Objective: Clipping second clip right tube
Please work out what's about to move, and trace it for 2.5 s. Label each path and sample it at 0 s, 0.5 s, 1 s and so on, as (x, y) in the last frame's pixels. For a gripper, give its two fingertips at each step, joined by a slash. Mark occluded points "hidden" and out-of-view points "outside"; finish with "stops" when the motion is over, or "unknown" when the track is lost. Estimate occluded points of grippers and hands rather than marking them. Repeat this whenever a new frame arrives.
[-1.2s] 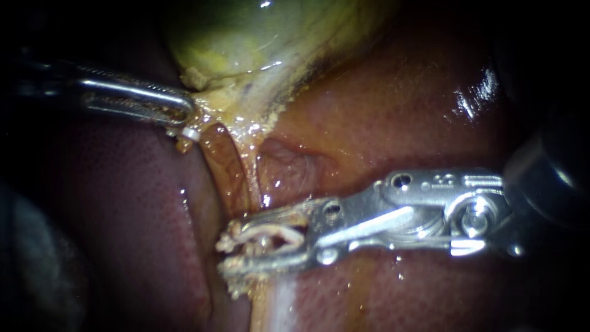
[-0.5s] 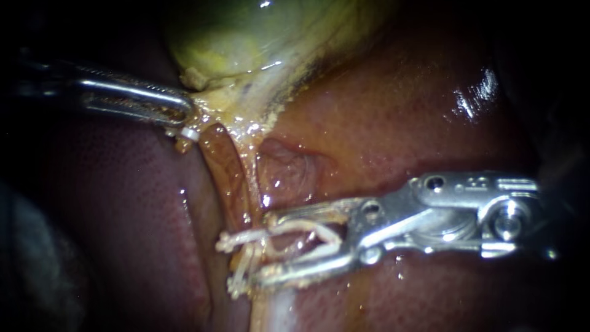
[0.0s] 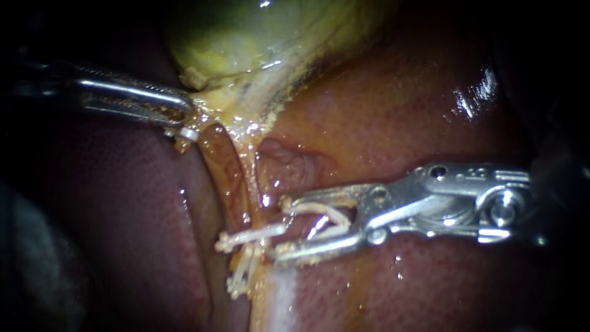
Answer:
white surgical clip: (313, 225) (283, 225) (252, 226) (233, 235) (222, 249) (215, 248)
thin tissue tube: (256, 232) (254, 232) (252, 232) (245, 233) (236, 234) (234, 234)
closed white surgical clip: (251, 236) hidden hidden hidden (226, 253) (222, 257)
right gripper: (283, 202)/(271, 255) (255, 203)/(241, 254) (228, 205)/(212, 252) (206, 215)/(191, 259) (190, 230)/(175, 273) (177, 241)/(174, 262)

